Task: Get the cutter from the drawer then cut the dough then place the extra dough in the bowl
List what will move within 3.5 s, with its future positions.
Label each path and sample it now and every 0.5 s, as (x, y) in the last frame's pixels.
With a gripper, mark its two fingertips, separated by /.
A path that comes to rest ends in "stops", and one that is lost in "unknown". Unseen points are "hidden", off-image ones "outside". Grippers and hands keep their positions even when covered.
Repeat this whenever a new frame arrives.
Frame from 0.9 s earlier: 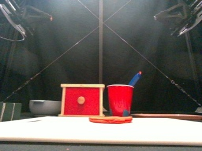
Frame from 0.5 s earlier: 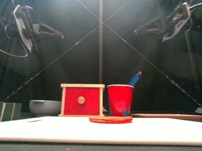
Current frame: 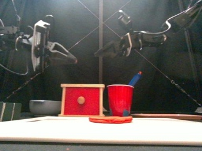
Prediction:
left gripper: (76, 60)/(75, 63) (83, 77)/(75, 90) (87, 88)/(78, 100) (88, 95)/(79, 106) (88, 98)/(81, 106) (87, 99)/(81, 106) (86, 100)/(80, 107) (85, 100)/(79, 107)
right gripper: (94, 54)/(96, 56) (75, 79)/(78, 81) (76, 82)/(79, 83) (76, 84)/(79, 85) (75, 84)/(78, 85) stops

